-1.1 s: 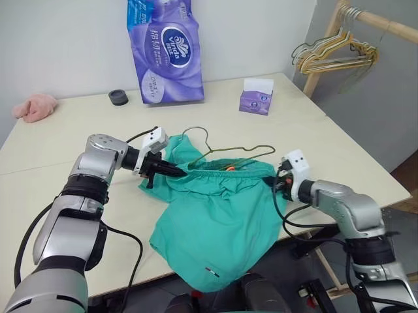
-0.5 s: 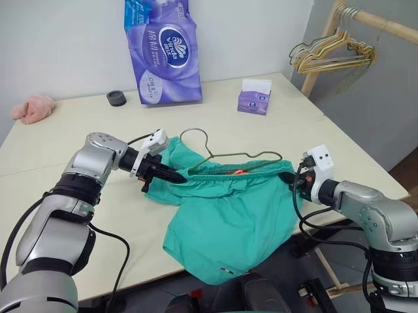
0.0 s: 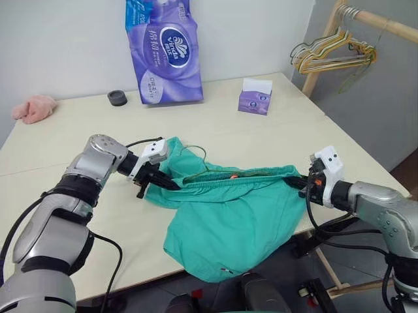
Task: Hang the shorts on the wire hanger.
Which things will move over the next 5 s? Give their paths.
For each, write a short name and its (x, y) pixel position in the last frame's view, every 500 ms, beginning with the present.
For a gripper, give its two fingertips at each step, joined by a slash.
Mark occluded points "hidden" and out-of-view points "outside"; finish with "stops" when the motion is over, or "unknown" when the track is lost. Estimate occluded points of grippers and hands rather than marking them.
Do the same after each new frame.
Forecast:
teal green shorts: (226, 209) (230, 208) (234, 208) (236, 208) (236, 208) (236, 207) (244, 206) (250, 205) (256, 206) (263, 206) (267, 206)
olive green wire hanger: (227, 171) (231, 169) (235, 171) (240, 178) (241, 178) (240, 174) (243, 167) (244, 161) (250, 157) (256, 157) (258, 157)
left gripper: (180, 187)/(180, 189) (190, 185)/(189, 187) (197, 185)/(196, 187) (201, 188)/(199, 189) (201, 188)/(200, 189) (202, 183)/(201, 184) (204, 174)/(202, 176) (203, 165)/(202, 167) (207, 158)/(207, 159) (202, 156)/(204, 161) (192, 160)/(197, 174)
right gripper: (283, 178)/(283, 180) (268, 172)/(269, 174) (268, 177)/(269, 179) (280, 188)/(281, 190) (272, 198)/(273, 200) (264, 189)/(265, 190) (270, 185)/(270, 187) (274, 183)/(275, 184) (281, 183)/(282, 185) (289, 182)/(290, 184) (293, 180)/(294, 181)

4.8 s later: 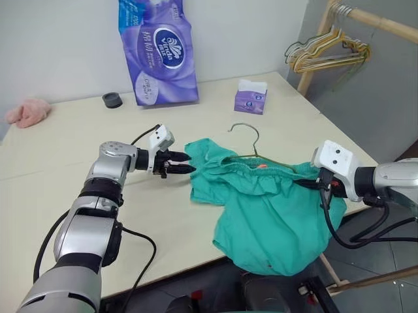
teal green shorts: (267, 206) (267, 205) (276, 207) (281, 208) (285, 209) (310, 204) (358, 183) (395, 156) (403, 155) (406, 150) (404, 147)
olive green wire hanger: (259, 158) (257, 156) (265, 155) (270, 154) (275, 155) (327, 136) (410, 121) hidden hidden hidden hidden
left gripper: (191, 158)/(196, 169) (195, 164)/(199, 182) (195, 164)/(197, 172) (197, 172)/(197, 175) (206, 162)/(208, 179) (234, 143)/(240, 165) (293, 126)/(304, 153) (346, 100)/(363, 132) (360, 82)/(381, 115) (381, 75)/(403, 112) (388, 90)/(407, 129)
right gripper: (294, 181)/(295, 182) (293, 179)/(293, 181) (302, 179)/(302, 181) (307, 180)/(308, 181) (310, 182)/(311, 183) (350, 180)/(350, 182) (411, 170)/(411, 172) outside outside outside outside

